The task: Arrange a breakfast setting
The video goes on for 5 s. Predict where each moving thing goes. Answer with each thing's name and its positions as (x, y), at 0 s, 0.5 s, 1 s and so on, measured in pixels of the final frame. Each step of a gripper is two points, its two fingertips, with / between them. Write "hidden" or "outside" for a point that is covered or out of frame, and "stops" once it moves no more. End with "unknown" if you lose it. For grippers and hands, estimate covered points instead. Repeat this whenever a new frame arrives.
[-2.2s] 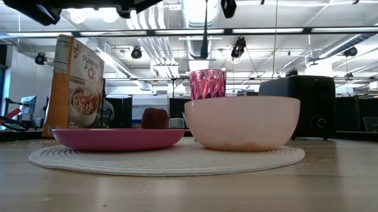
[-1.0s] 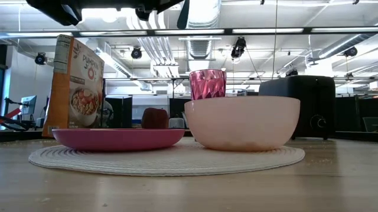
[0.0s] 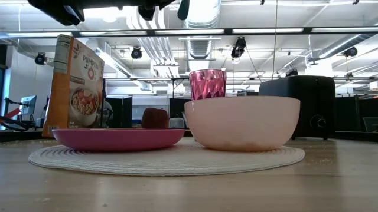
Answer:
teal plastic utensil: (185, 2) hidden hidden hidden hidden hidden hidden hidden hidden hidden (240, 4)

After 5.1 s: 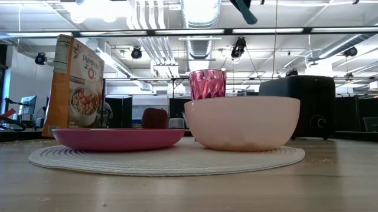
teal plastic utensil: (240, 4) (266, 20) (291, 43) (314, 68) (317, 95) (323, 121) (328, 132) (333, 138) (336, 143) (336, 146) (335, 148)
robot's right gripper: outside (233, 7)/(233, 7) (264, 36)/(264, 36) (286, 64)/(286, 64) (287, 83)/(287, 84) (288, 108)/(288, 109) (287, 119)/(288, 119) (283, 133)/(283, 134) (289, 148)/(289, 148) (283, 143)/(290, 148) (274, 122)/(282, 130)

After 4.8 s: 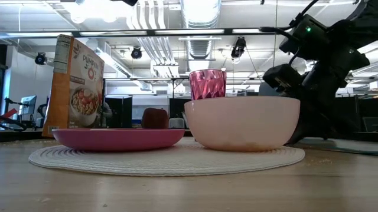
robot's left gripper: outside outside outside outside outside outside outside outside outside outside (134, 43)/(134, 43)
robot's right gripper: (280, 137)/(289, 144) (278, 103)/(284, 110) (263, 32)/(263, 39) (270, 15)/(267, 20) (279, 33)/(275, 38) (287, 52)/(283, 56) (290, 61)/(286, 65) (291, 64)/(287, 69) (299, 32)/(294, 37) (302, 23)/(297, 28) (302, 24)/(297, 30)

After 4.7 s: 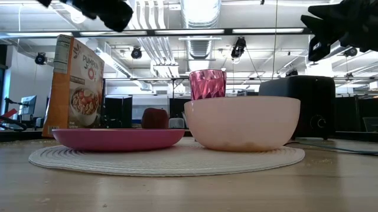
robot's left gripper: (130, 13)/(130, 13) (127, 54)/(127, 54) (118, 66)/(118, 66) (107, 63)/(107, 63) (101, 64)/(101, 64) (100, 62)/(100, 62) (101, 64)/(101, 64) stops

